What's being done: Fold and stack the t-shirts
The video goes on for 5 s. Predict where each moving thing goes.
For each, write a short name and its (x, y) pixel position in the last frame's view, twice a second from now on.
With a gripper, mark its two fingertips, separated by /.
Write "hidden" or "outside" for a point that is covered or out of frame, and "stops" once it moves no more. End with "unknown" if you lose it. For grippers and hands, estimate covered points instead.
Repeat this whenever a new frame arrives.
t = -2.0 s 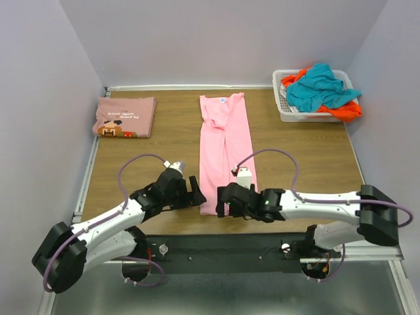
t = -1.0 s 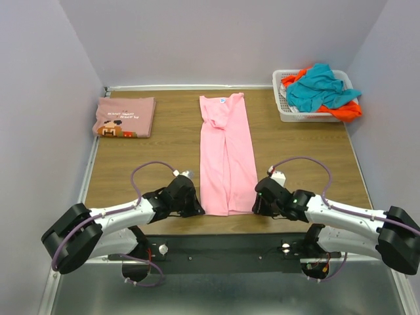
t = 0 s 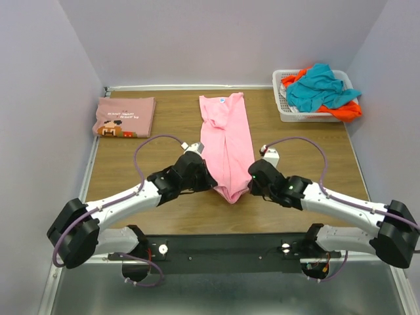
pink t-shirt: (226, 148) (226, 136) (226, 132) (225, 131) (225, 130) (225, 130) (225, 130) (226, 132) (228, 136) (230, 150) (230, 165)
robot's left gripper: (216, 183)/(216, 183) (208, 153)/(208, 153) (207, 132)/(207, 132) (205, 129)/(205, 129) (196, 129)/(211, 126) (189, 142)/(207, 138) (191, 162)/(209, 159) (195, 164)/(210, 161) (205, 165)/(205, 165) (207, 190)/(207, 190) (205, 184)/(205, 184)
robot's right gripper: (250, 184)/(250, 184) (249, 152)/(249, 152) (248, 131)/(248, 131) (246, 127)/(246, 127) (240, 124)/(251, 126) (241, 136)/(259, 139) (251, 154)/(262, 157) (255, 161)/(255, 161) (253, 162)/(253, 162) (261, 185)/(261, 185) (265, 186)/(265, 186)

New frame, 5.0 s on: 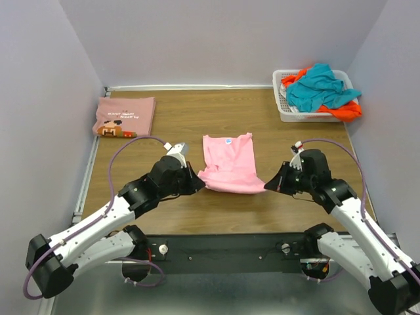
pink t-shirt: (230, 165) (230, 165) (230, 153) (230, 146) (231, 139) (231, 133) (230, 135) (230, 135) (230, 140) (226, 158) (225, 163)
robot's left gripper: (205, 184)/(205, 184) (207, 168)/(207, 168) (202, 144)/(202, 144) (200, 127)/(200, 127) (207, 119)/(207, 119) (208, 111)/(210, 111) (202, 116)/(219, 115) (216, 139)/(232, 140) (211, 152)/(226, 152) (201, 180)/(217, 179) (188, 164)/(205, 160)
robot's right gripper: (265, 186)/(265, 186) (268, 172)/(268, 172) (264, 147)/(264, 147) (262, 131)/(262, 131) (262, 123)/(262, 123) (257, 116)/(259, 117) (244, 116)/(260, 123) (235, 122)/(247, 130) (233, 132)/(246, 138) (229, 155)/(243, 158) (235, 170)/(248, 173)

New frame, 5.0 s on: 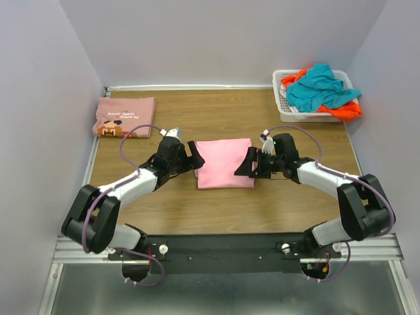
pink t-shirt: (225, 163) (224, 163) (226, 162) (210, 148) (177, 123) (152, 113) (139, 107) (134, 109) (129, 113) (127, 113) (125, 113)
robot's left gripper: (187, 165)/(204, 161) (189, 166)/(205, 162) (204, 164)/(204, 164) (190, 140)/(190, 140) (156, 114)/(156, 114) (132, 97)/(132, 97) (129, 88)/(129, 88) (116, 92)/(116, 92) (107, 106)/(107, 106) (88, 89)/(109, 87) (143, 89)/(166, 84)
robot's right gripper: (235, 173)/(248, 176) (237, 173)/(250, 176) (258, 153)/(275, 158) (274, 152)/(293, 159) (278, 152)/(297, 160) (278, 154)/(298, 162) (278, 155)/(298, 162) (278, 155)/(298, 162) (278, 157)/(298, 164) stops

